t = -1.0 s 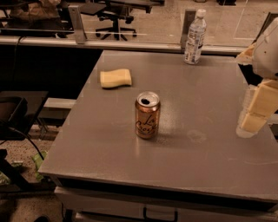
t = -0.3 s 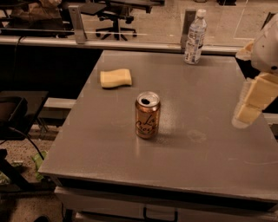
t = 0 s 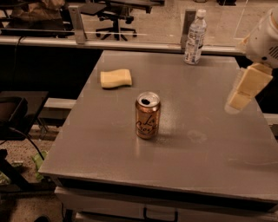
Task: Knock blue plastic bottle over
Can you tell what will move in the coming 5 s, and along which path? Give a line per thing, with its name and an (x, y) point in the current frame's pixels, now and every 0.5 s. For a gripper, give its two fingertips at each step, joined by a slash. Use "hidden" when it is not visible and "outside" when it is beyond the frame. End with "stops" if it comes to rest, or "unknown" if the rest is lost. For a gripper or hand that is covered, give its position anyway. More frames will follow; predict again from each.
robot gripper with yellow fingers: (230, 111)/(229, 102) (216, 91)/(217, 83) (205, 77)/(209, 70) (196, 67)/(202, 61) (188, 56)/(195, 51) (187, 50)/(194, 45) (184, 46)/(192, 41) (180, 45)/(189, 39) (179, 43)/(188, 38) (184, 40)/(189, 36) (187, 42)/(190, 39)

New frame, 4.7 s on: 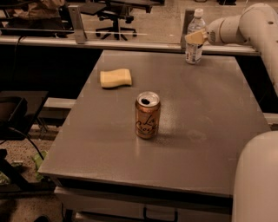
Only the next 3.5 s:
clear plastic water bottle: (195, 38) (198, 41) (201, 44) (203, 51) (205, 63) (206, 72) (206, 77) (205, 79)
robot gripper with yellow fingers: (185, 39)/(189, 36) (187, 44)/(191, 40) (190, 48)/(193, 45) (192, 56)/(195, 52) (194, 68)/(196, 63) (196, 77)/(198, 72) (196, 82)/(198, 76) (196, 84)/(198, 78)

